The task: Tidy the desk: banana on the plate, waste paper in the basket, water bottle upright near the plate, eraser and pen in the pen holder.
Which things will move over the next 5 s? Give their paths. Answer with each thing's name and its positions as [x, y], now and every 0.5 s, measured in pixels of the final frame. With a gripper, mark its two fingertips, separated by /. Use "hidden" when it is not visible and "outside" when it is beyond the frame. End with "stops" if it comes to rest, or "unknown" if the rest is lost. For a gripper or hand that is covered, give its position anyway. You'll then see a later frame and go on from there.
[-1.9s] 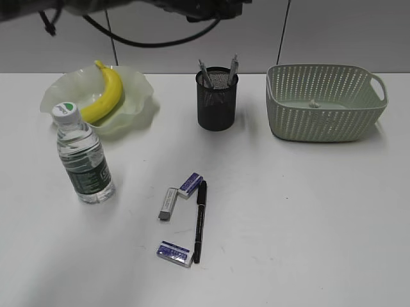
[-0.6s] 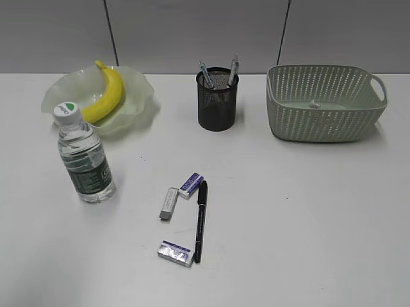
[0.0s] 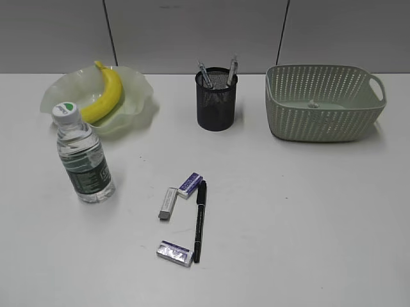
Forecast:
black marker pen: [201, 221] [201, 221] [201, 221] [202, 221] [227, 216] [224, 55] [211, 44] [225, 87] stops
blue and white eraser: [191, 185] [191, 185] hidden hidden [181, 183] stops
robot's right gripper: outside [247, 123]/[274, 121] [196, 195]/[220, 192] [188, 212]/[209, 210] [218, 203]/[223, 202] [222, 36]/[227, 35] [210, 40]/[215, 39] [210, 49]/[231, 44] [291, 29]/[314, 22] outside outside

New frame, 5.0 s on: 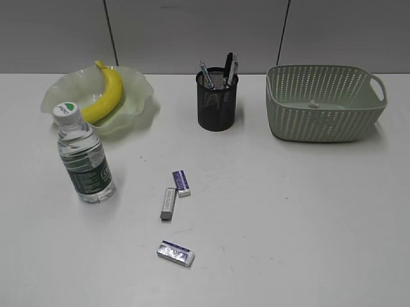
grey eraser: [168, 203] [168, 203] [168, 203] [168, 203] [167, 204] [178, 167] [210, 86] [223, 58] [218, 73] hidden hidden
robot's left gripper: outside outside [119, 179]/[140, 179] [157, 179]/[183, 181] [154, 202]/[177, 207] [165, 196]/[173, 198] [218, 57]/[227, 57] [220, 64]/[227, 64] [209, 55]/[232, 54] outside outside

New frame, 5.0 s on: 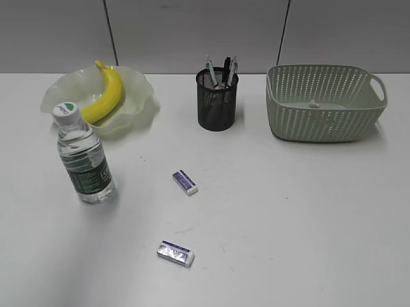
robot's right gripper: outside outside outside [228, 176]/[236, 157] [162, 241]/[176, 217] [165, 260]/[179, 237] [171, 249]/[172, 248] [154, 250]/[163, 239] [160, 266]/[173, 249] [186, 186]/[195, 177] [203, 49]/[213, 45]

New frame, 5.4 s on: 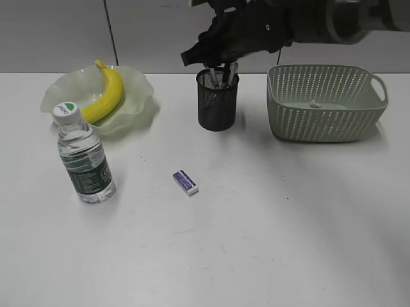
blue and white eraser: [185, 182] [185, 182] [185, 182] [185, 182] [185, 182] [185, 182] [185, 182] [185, 182] [185, 182] [185, 183] [188, 162]
robot's left gripper: outside outside outside outside outside outside [0, 140]/[20, 145] [183, 143]/[203, 140] [183, 168]/[210, 162] [171, 179]/[196, 172] [177, 178]/[186, 176]
robot's right gripper: [203, 54]/[213, 51] [206, 71]/[216, 68] [211, 51]/[226, 48] [280, 90]/[297, 84] outside outside stops

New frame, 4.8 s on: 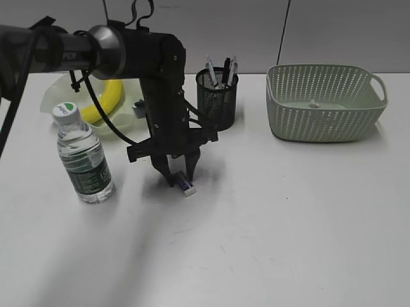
blue and white eraser: [184, 184] [197, 117] [212, 64] [217, 59] [216, 82] [217, 90] stops
robot's left gripper: [174, 182]/[190, 177] [199, 124]/[208, 122] [206, 49]/[215, 47] [213, 50]/[222, 49] [207, 61]/[217, 61] [200, 47]/[215, 46] outside outside outside outside outside

